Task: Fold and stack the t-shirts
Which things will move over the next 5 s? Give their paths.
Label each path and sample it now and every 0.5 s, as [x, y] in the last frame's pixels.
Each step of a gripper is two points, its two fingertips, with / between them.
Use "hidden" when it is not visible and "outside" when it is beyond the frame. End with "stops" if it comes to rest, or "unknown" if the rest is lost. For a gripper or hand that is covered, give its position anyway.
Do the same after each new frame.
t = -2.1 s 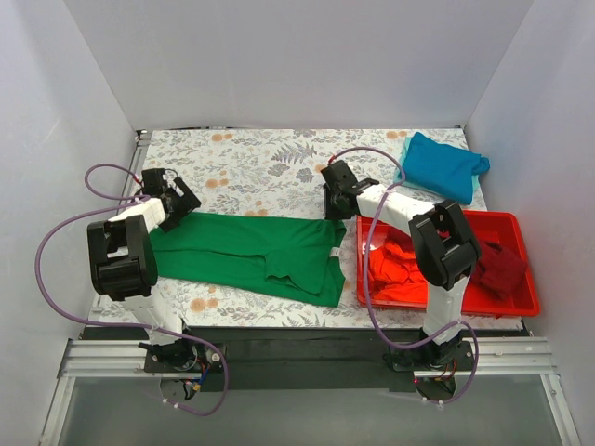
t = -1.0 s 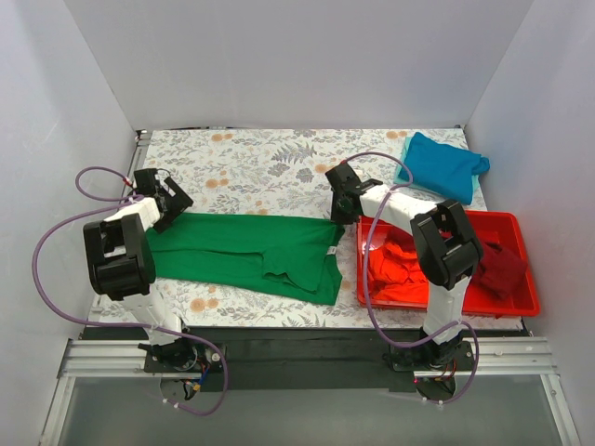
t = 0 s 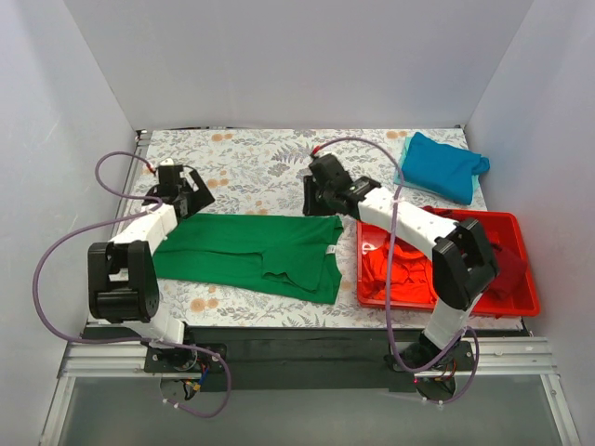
green t-shirt: [244, 252] [244, 252] [246, 249] [250, 245] [252, 241] [252, 238] [251, 237] [250, 235] [260, 236] stops
robot's left gripper: [197, 217]/[207, 192] [222, 233]/[233, 209] [227, 243]/[236, 219] [240, 249]/[250, 223] [241, 251]/[252, 226] [246, 269]/[259, 245] [249, 272]/[261, 248] [262, 265]/[273, 241] [285, 263]/[298, 239] [269, 269]/[281, 244] [261, 285]/[274, 261]
robot's right gripper: [305, 210]/[316, 209] [305, 247]/[314, 246] [314, 240]/[322, 240] [327, 203]/[334, 203] [317, 193]/[325, 192] [315, 241]/[322, 240] [313, 237]/[320, 236] [307, 203]/[314, 203] [308, 194]/[316, 194] [306, 183]/[313, 182] [296, 222]/[303, 222]

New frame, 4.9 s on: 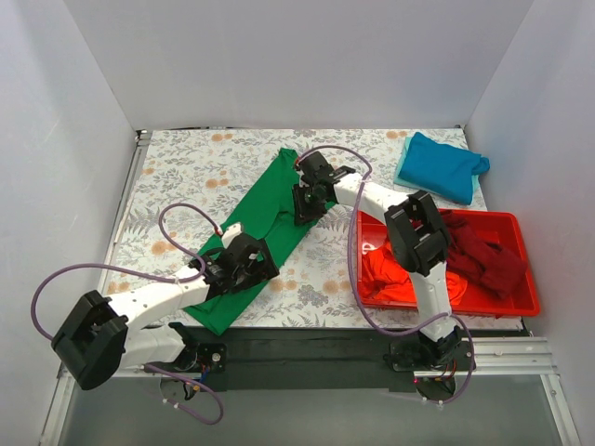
green t-shirt: [260, 237] [263, 237] [270, 238] [281, 235] stops
robot's left gripper: [261, 285]/[274, 260] [267, 285]/[281, 261] [299, 279]/[314, 257] [321, 270]/[337, 248] [298, 264]/[313, 240] [240, 293]/[254, 266] [233, 309]/[247, 284] [236, 313]/[249, 289] [239, 314]/[250, 293] [240, 311]/[247, 299] [245, 307]/[245, 307]
robot's right gripper: [295, 222]/[302, 221] [299, 216]/[306, 216] [306, 200]/[313, 200] [310, 191]/[317, 190] [311, 175]/[318, 175] [306, 249]/[314, 247] [313, 303]/[321, 301] [310, 313]/[321, 310] [309, 318]/[319, 316] [311, 318]/[313, 317] [311, 318]/[311, 318]

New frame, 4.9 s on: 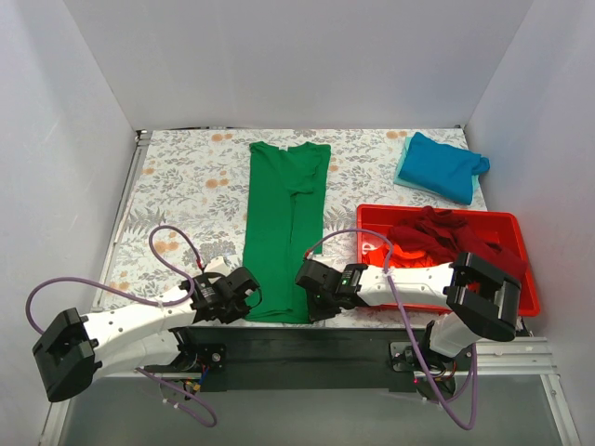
green t-shirt: [284, 234] [284, 234] [287, 231] [288, 223] [288, 213] [288, 206] stops
robot's left gripper: [245, 308]/[246, 306] [244, 307]/[244, 307] [251, 297]/[251, 297] [261, 274]/[261, 274] [260, 244]/[260, 244] [256, 218]/[256, 218] [258, 206]/[258, 206] [252, 202]/[256, 178] [241, 238]/[248, 215] [238, 257]/[246, 234] [237, 260]/[246, 238]
robot's right gripper: [311, 318]/[311, 318] [315, 319]/[315, 319] [322, 319]/[322, 319] [319, 288]/[319, 288] [320, 253]/[320, 253] [323, 221]/[323, 221] [321, 210]/[321, 210] [316, 196]/[331, 197] [316, 227]/[332, 227] [317, 249]/[331, 249] [323, 255]/[328, 255]

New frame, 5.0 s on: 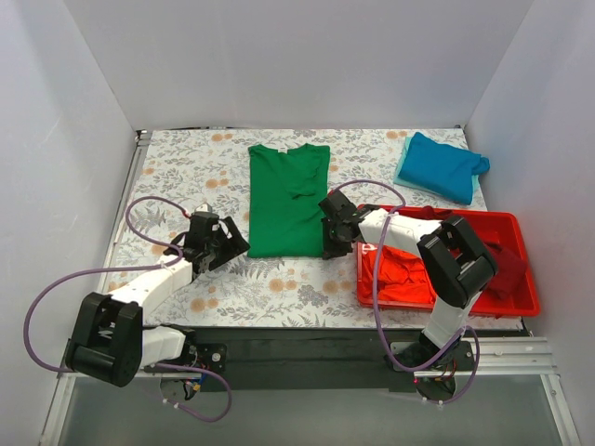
green t-shirt: [288, 202] [288, 202] [288, 202] [288, 202] [288, 204] [291, 212] [291, 222] [291, 230] [293, 227] stops
robot's left gripper: [237, 260]/[246, 238] [241, 262]/[250, 245] [248, 258]/[254, 245] [255, 254]/[255, 254] [252, 251]/[252, 251] [250, 253]/[250, 253] [246, 254]/[246, 254] [245, 256]/[245, 256] [254, 237]/[254, 237] [259, 224]/[259, 224] [256, 208]/[256, 208]
robot's right gripper: [323, 255]/[328, 255] [324, 255]/[324, 255] [323, 255]/[323, 255] [323, 255]/[323, 255] [327, 253]/[327, 253] [329, 257]/[329, 257] [330, 266]/[330, 266] [331, 275]/[331, 275] [333, 243]/[333, 243] [339, 219]/[339, 219] [336, 201]/[336, 201]

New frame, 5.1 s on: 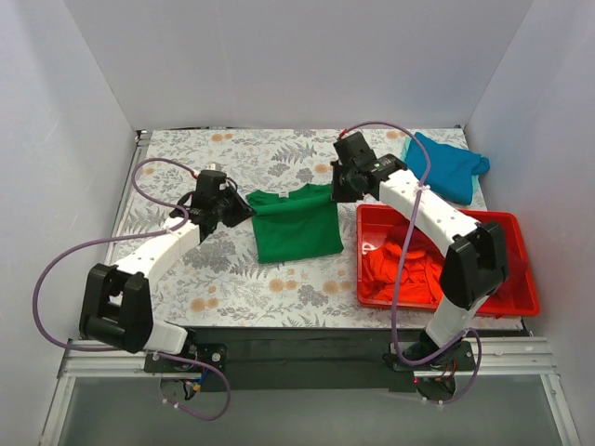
green t-shirt: [296, 224] [295, 221] [295, 219] [295, 218] [295, 218] [295, 218] [295, 218] [295, 218] [292, 220] [297, 214] [320, 191]
robot's left gripper: [256, 208]/[256, 208] [254, 201]/[254, 201] [244, 193]/[251, 168] [239, 209]/[250, 185] [248, 231]/[260, 212] [255, 227]/[265, 213] [261, 222]/[265, 216] [263, 220]/[263, 220] [264, 221]/[265, 220] [255, 225]/[267, 206] [246, 222]/[257, 203]
robot's right gripper: [335, 199]/[335, 199] [332, 188]/[332, 188] [313, 167]/[340, 168] [320, 172]/[346, 169] [319, 208]/[343, 206] [314, 211]/[337, 211] [314, 214]/[339, 215] [311, 212]/[331, 214] [308, 219]/[309, 219] [315, 213]/[315, 213] [341, 179]/[342, 179]

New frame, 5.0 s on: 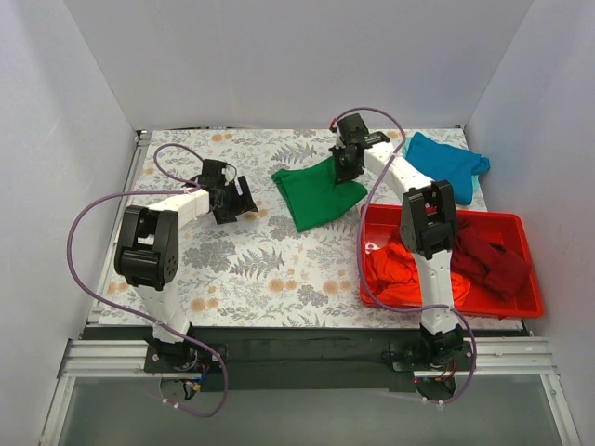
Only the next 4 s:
green t-shirt: [318, 192] [350, 169] [392, 157] [417, 141] [428, 142] [434, 154] [439, 167] stops
robot's left gripper: [246, 222]/[257, 203] [245, 223]/[256, 203] [246, 223]/[256, 203] [246, 223]/[257, 204] [247, 223]/[258, 204] [248, 223]/[259, 204] [247, 226]/[258, 206] [246, 216]/[259, 197] [232, 228]/[246, 210]
robot's right gripper: [339, 180]/[340, 180] [372, 156]/[372, 156] [405, 144]/[405, 144] [425, 120]/[425, 121] [441, 125]/[442, 125] [447, 126]/[480, 132] [434, 141]/[468, 149] [376, 196]/[410, 197] [343, 240]/[374, 234]

